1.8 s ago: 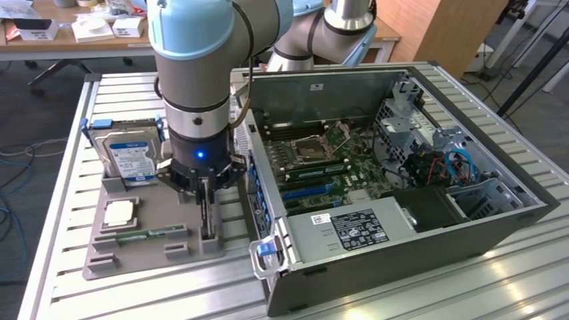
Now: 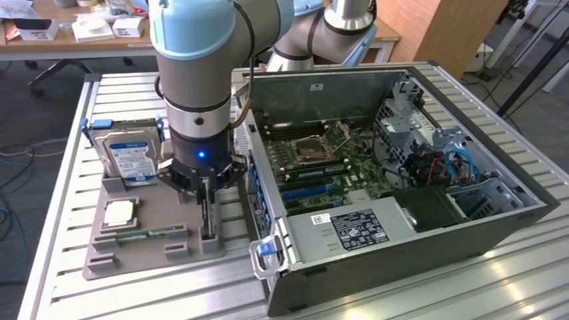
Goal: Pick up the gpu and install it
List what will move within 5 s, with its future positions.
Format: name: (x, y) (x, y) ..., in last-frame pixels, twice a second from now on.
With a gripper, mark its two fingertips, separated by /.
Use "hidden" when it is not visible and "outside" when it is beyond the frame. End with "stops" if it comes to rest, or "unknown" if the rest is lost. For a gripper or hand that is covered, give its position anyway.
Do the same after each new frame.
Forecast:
graphics card: (207, 207) (207, 205) (206, 203) (206, 201) (205, 198) (203, 190) (202, 181) (201, 171) (200, 160) (199, 149) (197, 137)
gripper: (209, 199)/(199, 200) (209, 199)/(199, 200) (209, 198)/(199, 199) (208, 195)/(198, 195) (207, 190)/(197, 190) (207, 182)/(196, 183) (205, 173)/(195, 174) (204, 163)/(193, 164) (203, 153)/(191, 153) (202, 141)/(189, 142) (200, 129)/(187, 129)

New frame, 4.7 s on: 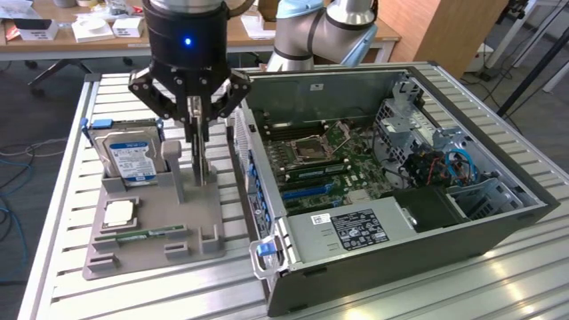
graphics card: (198, 144) (196, 132) (194, 120) (192, 108) (194, 103) (196, 100) (199, 97) (201, 94) (214, 93) (231, 92) (251, 91)
gripper: (201, 136)/(188, 137) (199, 124)/(186, 124) (198, 112)/(184, 112) (197, 101)/(183, 101) (196, 95)/(182, 95) (195, 90)/(181, 90) (196, 90)/(182, 90) (204, 90)/(190, 90) (216, 89)/(202, 89) (229, 88)/(215, 88) (253, 87)/(240, 87)

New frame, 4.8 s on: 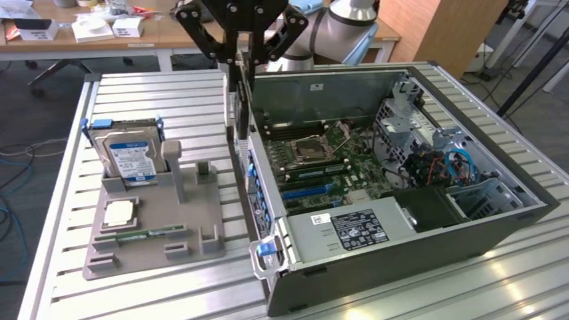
graphics card: (243, 92) (264, 91) (281, 90) (293, 90) (305, 89) (317, 89) (329, 88) (340, 87) (349, 86) (356, 85) (362, 84)
gripper: (238, 88)/(224, 88) (268, 86)/(255, 86) (279, 85)/(266, 85) (293, 84)/(281, 84) (305, 84)/(293, 83) (316, 83)/(305, 83) (328, 82)/(317, 82) (341, 81)/(330, 81) (351, 81)/(340, 81) (358, 81)/(347, 80) (365, 80)/(355, 80)

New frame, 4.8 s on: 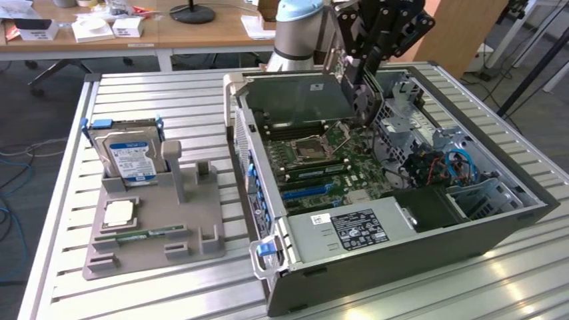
graphics card: (360, 84) (364, 84) (364, 84) (363, 88) (362, 92) (360, 96) (359, 99) (359, 100) (359, 101) stops
gripper: (362, 80)/(352, 80) (368, 80)/(357, 80) (368, 80)/(357, 80) (367, 84)/(357, 84) (365, 89)/(355, 89) (363, 94)/(353, 94) (362, 96)/(353, 96) (362, 97)/(353, 97) (363, 97)/(353, 98) (362, 101)/(352, 102) (361, 104)/(351, 104)

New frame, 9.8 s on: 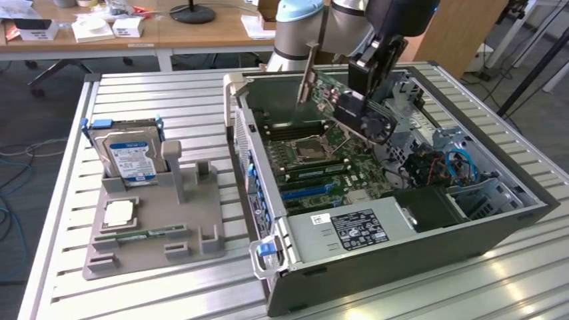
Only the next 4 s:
graphics card: (348, 106) (346, 107) (345, 108) (344, 109) (343, 111) (343, 112) (342, 114) stops

